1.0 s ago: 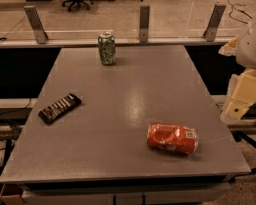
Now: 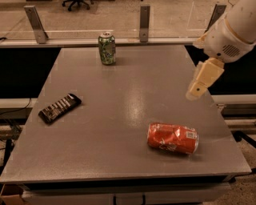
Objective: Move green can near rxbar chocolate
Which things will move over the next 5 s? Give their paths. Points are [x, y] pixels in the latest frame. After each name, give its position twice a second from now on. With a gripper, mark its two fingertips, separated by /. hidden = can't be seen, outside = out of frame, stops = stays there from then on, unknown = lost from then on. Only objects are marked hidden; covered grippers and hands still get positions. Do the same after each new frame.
green soda can: [107, 48] [107, 48] [107, 48] [107, 48] [107, 48] [107, 48] [107, 48] [107, 48] [106, 48] [106, 44] [110, 34]
robot gripper with yellow fingers: [190, 97]/[194, 44] [163, 77]/[173, 34] [151, 69]/[165, 30] [144, 66]/[159, 29] [129, 59]/[146, 28] [115, 52]/[132, 27] [102, 50]/[119, 28] [97, 51]/[111, 32] [95, 48]/[101, 38] [97, 44]/[102, 34] [100, 34]/[105, 24]

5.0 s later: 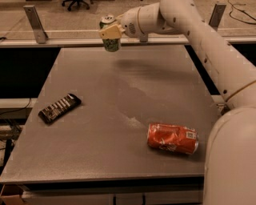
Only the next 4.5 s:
green soda can: [110, 34] [105, 38] [99, 43] [93, 49] [87, 60] [81, 69] [77, 75] [74, 79] [73, 82] [73, 82]
black rxbar chocolate bar: [60, 109] [60, 109] [60, 109] [60, 109] [60, 109] [60, 109] [59, 109] [58, 110] [56, 113] [56, 113]
robot gripper with yellow fingers: [100, 34]/[105, 24] [95, 39]/[100, 28] [89, 44]/[94, 32] [83, 51]/[89, 38] [76, 62]/[82, 48] [69, 71]/[76, 57] [66, 76]/[73, 62] [62, 82]/[71, 65] [58, 90]/[72, 64] [62, 93]/[85, 60]

